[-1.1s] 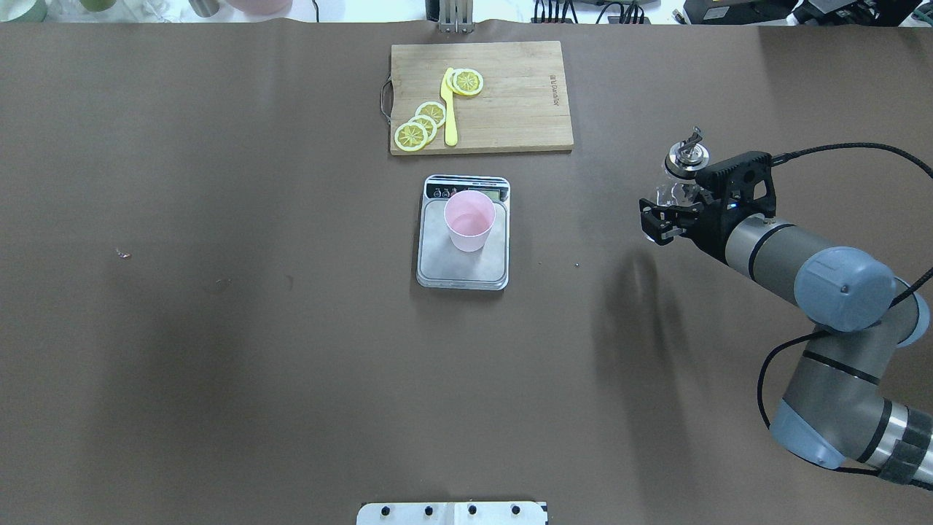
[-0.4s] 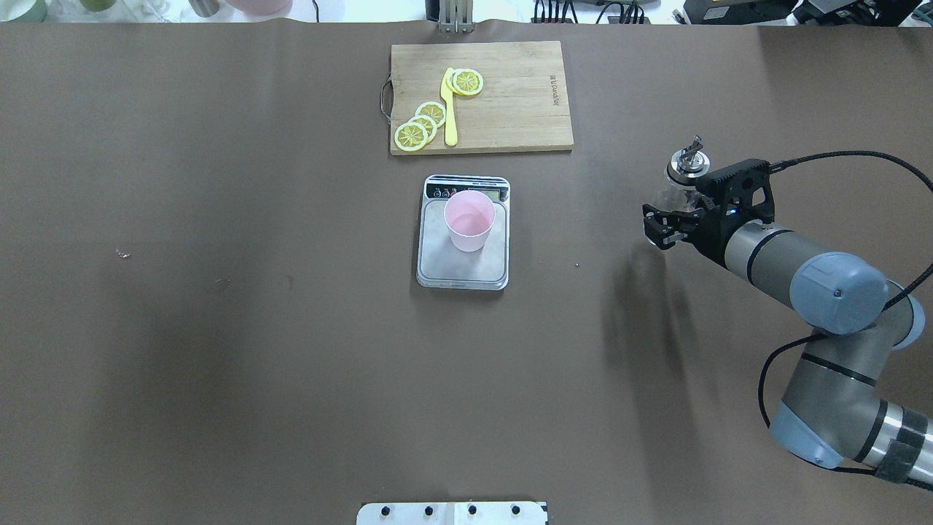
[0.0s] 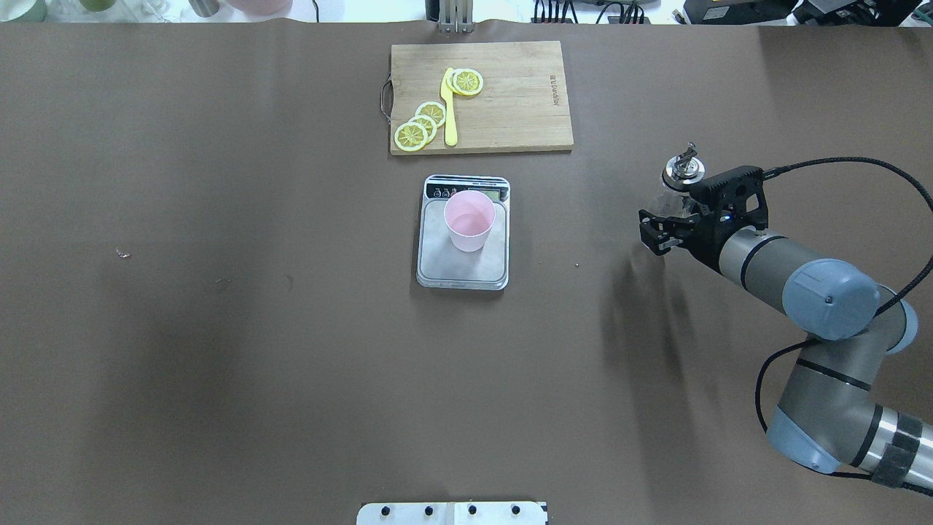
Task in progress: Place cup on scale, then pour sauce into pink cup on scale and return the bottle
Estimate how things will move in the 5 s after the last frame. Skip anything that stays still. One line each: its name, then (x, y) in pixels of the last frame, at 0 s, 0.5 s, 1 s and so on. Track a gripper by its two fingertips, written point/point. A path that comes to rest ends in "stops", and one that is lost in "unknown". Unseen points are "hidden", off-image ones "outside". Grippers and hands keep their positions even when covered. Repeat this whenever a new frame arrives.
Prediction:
clear glass sauce bottle with metal spout: (671, 203) (665, 212) (663, 216) (660, 220) (662, 227) (666, 227) stops
robot's right gripper: (641, 215)/(676, 202) (638, 222)/(672, 209) (636, 227)/(670, 214) (635, 229)/(669, 216) (631, 231)/(669, 216) (634, 235)/(680, 217) (658, 247)/(704, 228) (660, 247)/(705, 230) (665, 250)/(711, 235) (677, 264)/(723, 248) (700, 271)/(746, 254)

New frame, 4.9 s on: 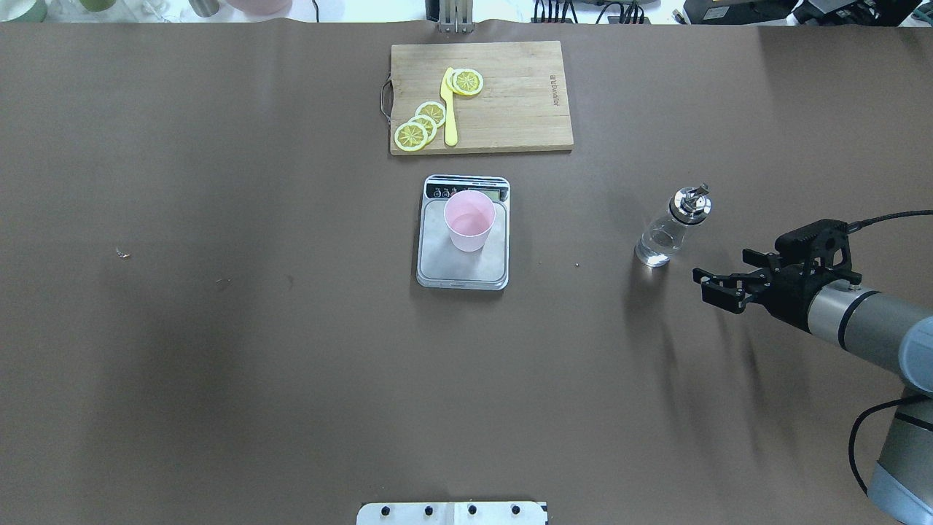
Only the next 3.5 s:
robot's right gripper: (694, 273)/(740, 256) (731, 252)/(778, 238) (761, 227)/(810, 216) (825, 199)/(868, 198) (882, 184)/(929, 184) (910, 194)/outside outside outside

